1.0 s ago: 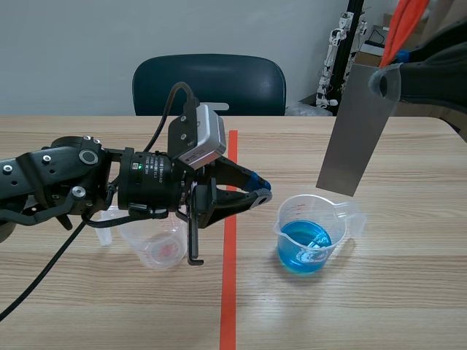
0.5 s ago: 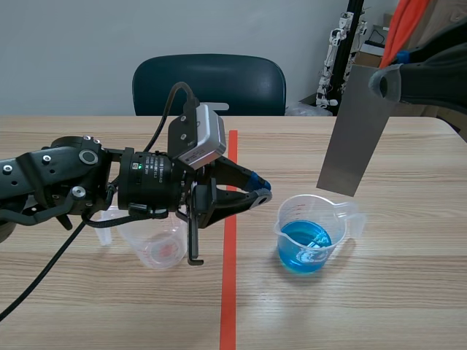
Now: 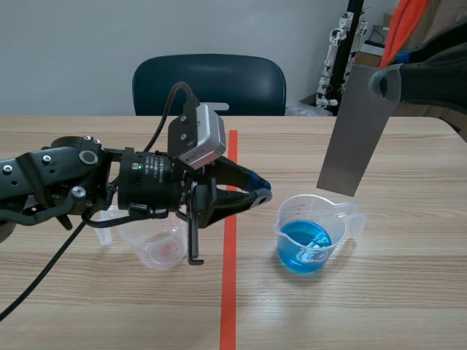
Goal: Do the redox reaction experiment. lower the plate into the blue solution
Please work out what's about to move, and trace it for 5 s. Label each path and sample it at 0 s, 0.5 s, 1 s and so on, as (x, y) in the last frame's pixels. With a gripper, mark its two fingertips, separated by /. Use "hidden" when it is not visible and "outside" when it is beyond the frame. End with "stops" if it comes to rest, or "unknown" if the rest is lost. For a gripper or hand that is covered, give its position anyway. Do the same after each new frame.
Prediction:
metal plate with red loop: (360, 120) (361, 122) (361, 126) (356, 133) (347, 144) (338, 158) (329, 172) (324, 189) (317, 200) (315, 202) (314, 203)
clear plastic bag: hidden (349, 25) (325, 29) (250, 28) (336, 42) (312, 35) (288, 28) (325, 28) (305, 6) (327, 25) (328, 40)
robot's left gripper: (265, 187)/(265, 187) (265, 190)/(265, 190) (245, 169)/(245, 169) (128, 172)/(128, 172) (47, 217)/(47, 217) (70, 300)/(70, 300) (125, 328)/(125, 328) (118, 342)/(118, 342) (126, 348)/outside (98, 314)/outside (107, 304)/outside
robot's right gripper: (383, 76)/(383, 75) (384, 77)/(384, 76) (382, 86)/(382, 85) (374, 95)/(374, 95) (360, 109)/(361, 108) (342, 127)/(342, 126) (337, 139)/(337, 138) (331, 160)/(331, 159) (323, 175)/(324, 174) (319, 176)/(320, 175) (318, 176)/(319, 175)

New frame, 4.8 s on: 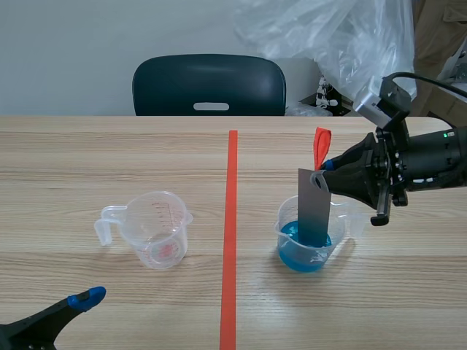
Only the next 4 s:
clear plastic bag: (337, 38) (315, 42) (252, 28) (265, 32) (279, 36) (240, 27) (280, 29) (319, 32) (306, 26)
robot's left gripper: (99, 301)/outside (109, 303)/outside stops

